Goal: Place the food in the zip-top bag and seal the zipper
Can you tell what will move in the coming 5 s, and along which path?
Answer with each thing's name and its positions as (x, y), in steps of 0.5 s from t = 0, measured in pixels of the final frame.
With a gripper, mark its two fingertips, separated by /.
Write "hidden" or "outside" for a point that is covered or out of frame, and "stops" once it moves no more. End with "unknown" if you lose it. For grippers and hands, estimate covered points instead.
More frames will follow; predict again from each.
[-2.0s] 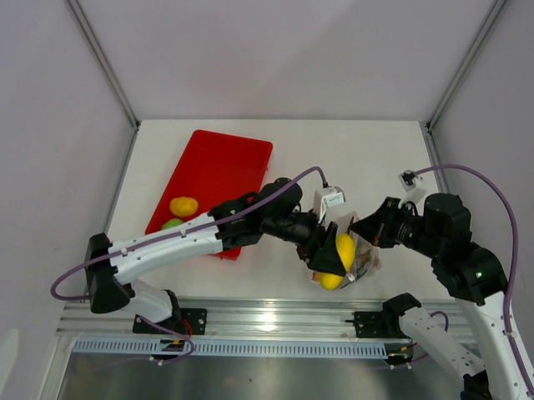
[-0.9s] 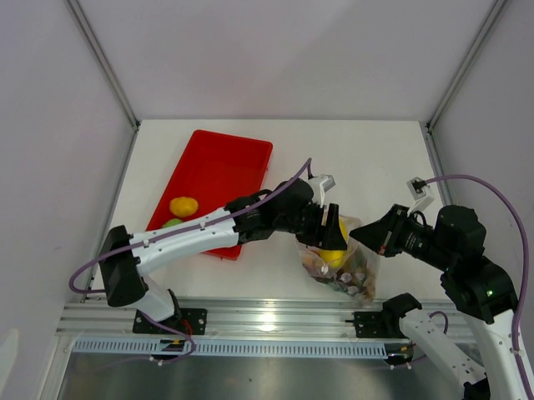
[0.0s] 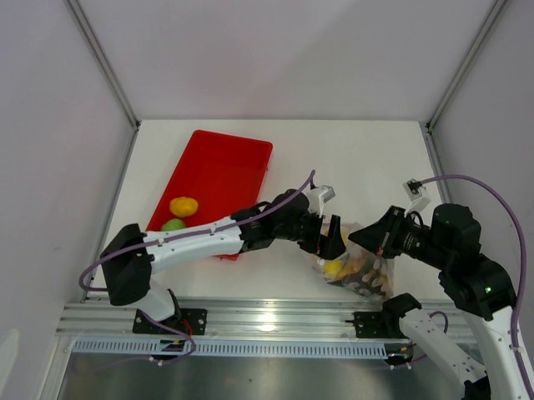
long yellow squash: (333, 252) (334, 254) (333, 255) (326, 251) (321, 251) (322, 253) (331, 249) (327, 253) stops
clear zip-top bag: (353, 261) (355, 262) (355, 262) (345, 261) (339, 260) (341, 258) (343, 254) (335, 256) stops
robot's left gripper: (327, 246)/(348, 255) (318, 241)/(335, 257) (336, 253)/(350, 263) (322, 239)/(336, 253) (320, 245)/(334, 259) (319, 250)/(329, 269) (325, 232)/(340, 255) (312, 228)/(329, 258) (269, 216)/(295, 234) (198, 199)/(225, 188) (188, 202)/(211, 187)

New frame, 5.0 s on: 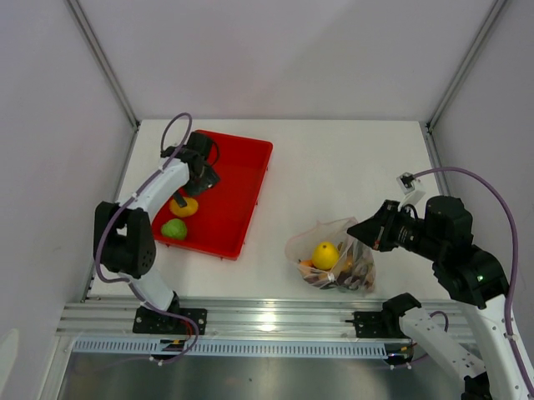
orange-yellow oval fruit: (184, 207) (187, 201) (188, 199) (190, 200) (214, 191) (245, 179) (301, 244) (300, 258) (306, 262) (312, 262) (316, 266)
robot's left gripper: (186, 204)/(209, 188) (181, 210)/(200, 193) (185, 215)/(202, 200) (188, 215)/(203, 201) (204, 210)/(220, 196) (239, 199)/(260, 194) (293, 257)/(304, 270) (323, 266)/(323, 266) (318, 259)/(320, 261) (288, 234)/(306, 252) (216, 212)/(244, 203)

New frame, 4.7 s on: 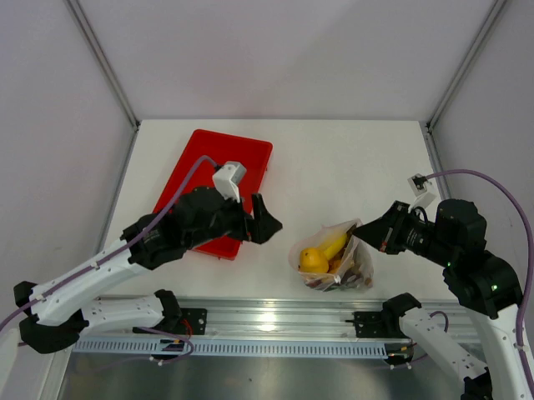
long yellow squash: (331, 248) (328, 250) (322, 248) (322, 248) (323, 248) (326, 247) (330, 246) (332, 245) (340, 244) (351, 243) (344, 243)
round green vegetable: hidden (172, 229) (172, 229) (172, 230) (182, 226) (220, 232) (278, 246) (318, 251) (334, 248) (331, 246) (328, 245)
clear zip-top bag: (333, 257) (335, 258) (330, 256) (330, 256) (330, 256) (332, 256) (336, 255) (337, 255) (341, 256) (350, 257) (342, 256)
robot's left gripper: (253, 217)/(280, 224) (188, 212)/(214, 195) (165, 225)/(189, 208) (161, 238)/(184, 222) (167, 238)/(186, 225) (220, 213)/(240, 207) (287, 247)/(300, 258) (314, 249)/(328, 260) (326, 245)/(343, 254) (319, 240)/(343, 250) (314, 237)/(337, 248)
robot's right gripper: (354, 230)/(354, 230) (348, 228)/(348, 228) (336, 227)/(336, 227) (336, 227)/(336, 227) (337, 228)/(337, 228) (342, 227)/(342, 227) (347, 225)/(347, 225) (349, 229)/(349, 229) (350, 226)/(350, 226) stops

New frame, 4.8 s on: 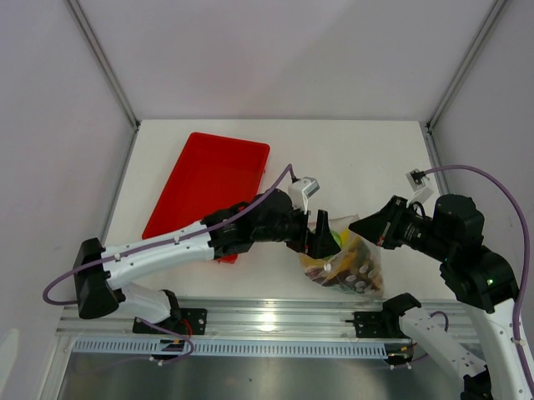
long yellow squash: (346, 243) (339, 242) (335, 241) (340, 239) (323, 242) (317, 239) (298, 243) (296, 245) (299, 246) (297, 248) (295, 249)
orange-yellow oval fruit: (315, 259) (312, 260) (312, 260) (317, 260) (319, 258) (318, 259) (301, 262) (298, 261) (299, 260) (295, 259) (292, 258)
round green vegetable: (329, 244) (326, 248) (325, 250) (327, 251) (333, 244) (333, 241) (314, 244) (310, 245) stops
clear zip-top bag: (344, 257) (338, 256) (336, 254) (342, 256) (328, 254) (325, 254) (307, 256) (305, 255) (307, 253) (303, 253) (301, 253)
robot's left gripper: (316, 239)/(340, 250) (309, 229)/(332, 244) (279, 228)/(300, 243) (296, 258)/(301, 261) (312, 245)/(312, 245) (298, 258)/(298, 258) (291, 248)/(291, 248) (293, 247)/(293, 247) (281, 246)/(281, 246) (278, 243)/(278, 243) (280, 240)/(280, 240)
robot's right gripper: (351, 224)/(351, 224) (351, 224)/(351, 224) (351, 226)/(351, 226) (351, 228)/(351, 228) (354, 226)/(354, 226) (344, 236)/(344, 236) (337, 228)/(337, 228) (318, 231)/(318, 231) (309, 230)/(310, 230) (323, 257)/(332, 247) (316, 269)/(326, 260)

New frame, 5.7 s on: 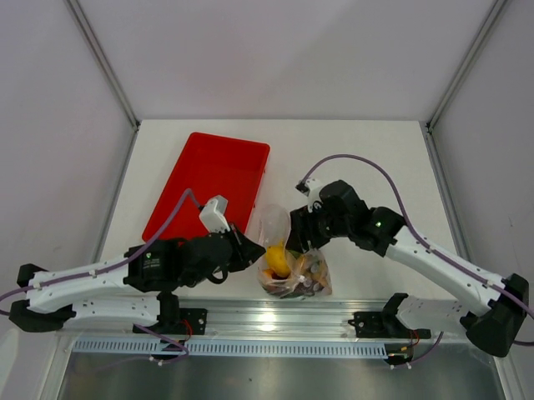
long yellow squash: (284, 258) hidden hidden hidden hidden hidden hidden (294, 286) stops
orange-yellow oval fruit: (279, 261) (283, 263) (285, 258) (287, 255) (290, 250) (302, 248) (308, 264) (313, 283) stops
round green vegetable: (296, 253) hidden (291, 242) (293, 239) (295, 236) (306, 236) (312, 252) (311, 267) stops
clear zip-top bag: (292, 256) (292, 258) (295, 251) (296, 249) (299, 245) (307, 241) (314, 259) (317, 274) stops
robot's left gripper: (264, 249)/(264, 249) (271, 251)/(271, 251) (269, 244)/(269, 244) (274, 242)/(274, 242) (272, 241)/(272, 241) (245, 211)/(272, 223) (317, 229)/(319, 274) (280, 171)/(305, 207) (304, 202)/(309, 247) (343, 229)/(328, 274) (354, 243)/(338, 283)
robot's right gripper: (287, 246)/(301, 238) (288, 245)/(302, 234) (313, 270)/(321, 251) (310, 282)/(313, 271) (311, 264)/(312, 263) (328, 245)/(329, 244) (326, 262)/(327, 261) (340, 271)/(341, 270) stops

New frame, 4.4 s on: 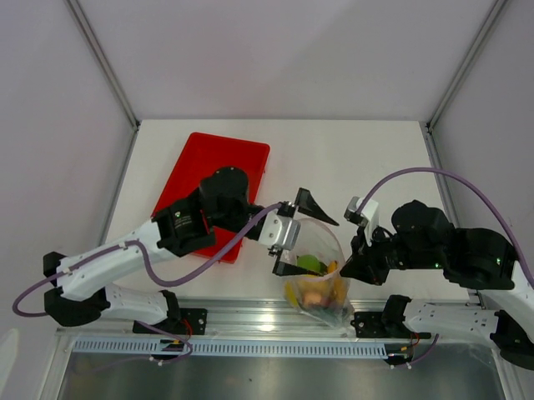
long yellow squash: (294, 291) (294, 291) (295, 288) (293, 288) (292, 287) (292, 284) (293, 280) (287, 280) (283, 280) (279, 282) (275, 286)
orange-yellow oval fruit: (314, 286) (314, 286) (315, 283) (314, 283) (313, 278) (312, 271) (312, 264) (306, 267) (302, 271) (298, 272) (293, 275)
clear zip-top bag: (317, 277) (317, 277) (319, 275) (315, 276) (314, 274) (314, 272) (313, 271) (306, 270) (303, 273) (300, 274) (297, 276)
robot's left gripper: (338, 227)/(324, 273) (354, 242)/(338, 282) (350, 249)/(336, 284) (350, 241)/(338, 279) (345, 246)/(338, 271) (335, 249)/(333, 259) (325, 251)/(325, 251) (318, 253)/(318, 253) (316, 258)/(316, 258) (312, 256)/(312, 256) (309, 260)/(309, 260)
robot's right gripper: (341, 271)/(342, 269) (341, 271)/(342, 269) (345, 261)/(346, 260) (338, 266)/(339, 265) (340, 263)/(341, 261) (341, 253)/(343, 252) (337, 260)/(347, 248) (335, 259)/(345, 247) (319, 260)/(325, 251) (322, 263)/(327, 254) (314, 260)/(314, 260)

